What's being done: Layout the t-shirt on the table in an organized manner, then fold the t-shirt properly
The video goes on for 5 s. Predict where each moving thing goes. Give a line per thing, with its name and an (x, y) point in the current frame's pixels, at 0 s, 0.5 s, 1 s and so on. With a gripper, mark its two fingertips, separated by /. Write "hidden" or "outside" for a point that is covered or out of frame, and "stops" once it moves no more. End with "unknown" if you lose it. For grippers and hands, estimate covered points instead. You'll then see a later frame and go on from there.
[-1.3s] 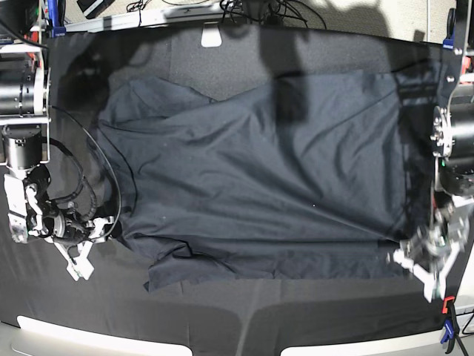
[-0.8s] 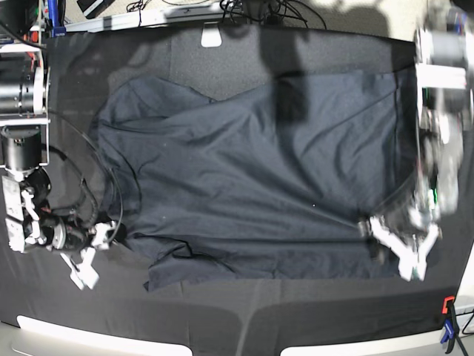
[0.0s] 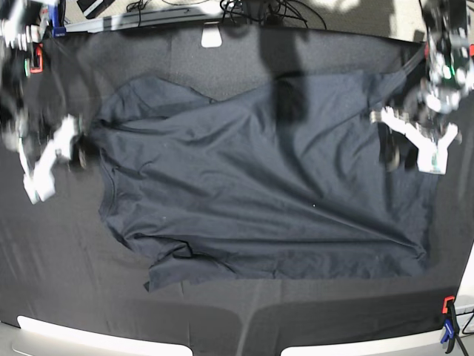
robot's left gripper: (403, 164)/(386, 160) (401, 146)/(384, 140) (401, 146)/(384, 141) (407, 147)/(390, 142) stops
robot's right gripper: (98, 148)/(86, 154) (101, 103)/(88, 115) (126, 57)/(123, 73) (142, 70)/(141, 85) (146, 88)/(145, 92) (105, 61)/(105, 63) (137, 63)/(135, 83) (155, 73)/(152, 93) (166, 83)/(163, 98) (180, 90)/(176, 102) (170, 101)/(170, 101)

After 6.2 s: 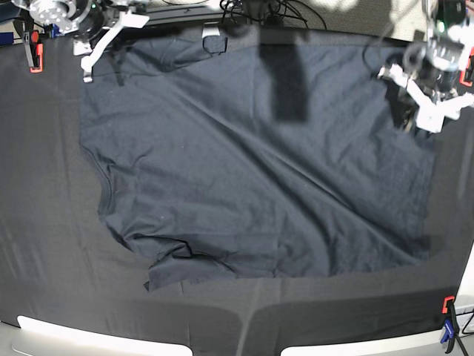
robot's left gripper: (422, 137)/(405, 130) (421, 86)/(410, 71) (417, 74)/(410, 58) (420, 61)/(414, 48) (427, 76)/(420, 63) (418, 64)/(414, 54) (401, 72)/(396, 62) (400, 61)/(394, 49) (403, 61)/(395, 45) (408, 61)/(401, 45) (418, 68)/(410, 53)
robot's right gripper: (116, 49)/(116, 50) (118, 51)/(118, 52) (119, 51)/(119, 52) (125, 50)/(125, 50) (125, 50)/(125, 50) (125, 50)/(125, 50) (124, 50)/(124, 51) (124, 50)/(124, 51) (124, 54)/(124, 55) stops

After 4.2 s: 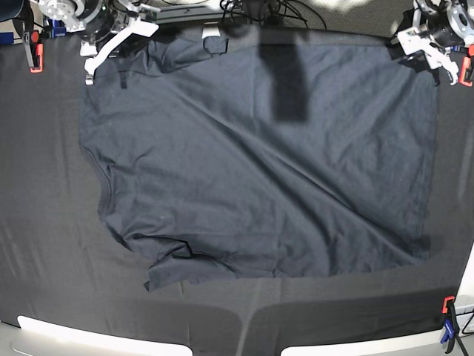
dark navy t-shirt: (261, 158) (261, 158) (260, 159) (259, 160) (259, 163) (258, 175) (258, 194) (259, 197) stops
robot's left gripper: (406, 61)/(398, 45) (416, 67)/(408, 52) (424, 84)/(415, 69) (426, 84)/(425, 83) (418, 81)/(417, 80) (462, 121)/(462, 121) (465, 153)/(464, 153) (441, 159)/(440, 159) (442, 174)/(441, 174) (470, 180)/(454, 178) (434, 143)/(421, 129)
robot's right gripper: (123, 55)/(123, 56) (123, 55)/(123, 56) (123, 55)/(123, 56) (123, 55)/(123, 56) (124, 57)/(124, 58) (133, 100)/(133, 100) (129, 142)/(129, 142) (125, 155)/(124, 156) (130, 175)/(130, 176) (133, 182)/(123, 193) (131, 185)/(121, 196)

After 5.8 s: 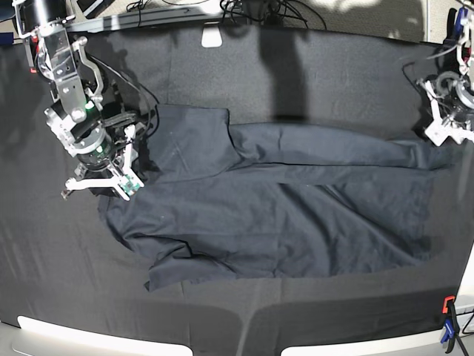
dark navy t-shirt: (261, 200) (281, 191) (284, 189) (284, 189) (284, 189) (284, 189) (284, 189) (284, 189) (285, 190) (287, 193) (288, 194)
robot's left gripper: (431, 129)/(427, 124) (464, 124)/(464, 124) (472, 129)/(459, 118) (470, 137)/(454, 128) (445, 136)/(426, 131) stops
robot's right gripper: (131, 185)/(120, 196) (131, 186)/(121, 196) (138, 200)/(125, 210) (166, 186)/(154, 199) (179, 118)/(170, 132) (173, 86)/(167, 101) (190, 96)/(187, 108) (187, 92)/(183, 107) (184, 111)/(184, 112) (194, 198)/(193, 199) (220, 243)/(209, 255)

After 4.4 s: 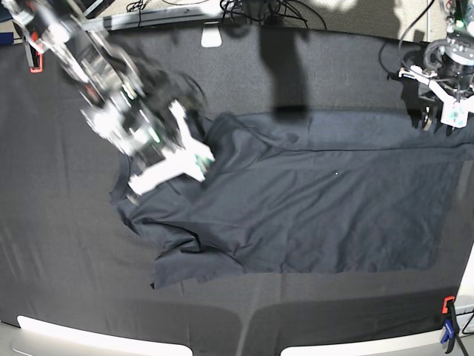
robot's right gripper: (195, 183)/(194, 184) (211, 240)/(204, 248) (204, 263)/(191, 272) (206, 257)/(194, 263) (198, 250)/(197, 251) (194, 279)/(193, 279) (221, 242)/(220, 242) (249, 182)/(249, 183) (280, 153)/(280, 153) (285, 145)/(276, 161) (204, 132)/(190, 146)

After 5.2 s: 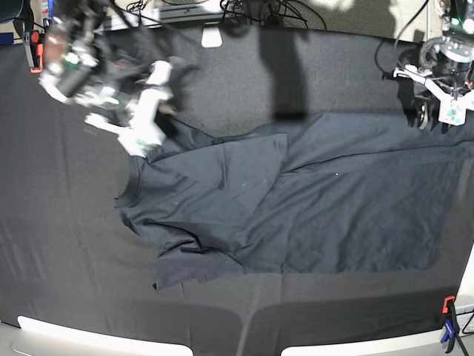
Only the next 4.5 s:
dark navy t-shirt: (289, 197) (289, 197) (289, 197) (289, 197) (289, 197) (289, 196) (287, 195) (283, 192) stops
robot's left gripper: (440, 134)/(421, 129) (440, 134)/(421, 129) (440, 134)/(421, 129) (440, 134)/(421, 129) (440, 134)/(421, 129) (440, 134)/(421, 129) (440, 134)/(421, 129) (440, 134)/(421, 129) (449, 135)/(433, 121) (448, 122)/(440, 106)
robot's right gripper: (164, 116)/(149, 127) (154, 116)/(140, 122) (155, 118)/(144, 123) (145, 121)/(139, 124) (140, 127)/(122, 133) (158, 125)/(153, 126) (103, 135)/(102, 136) (118, 124)/(107, 130) (100, 155)/(87, 160) (103, 153)/(90, 158)

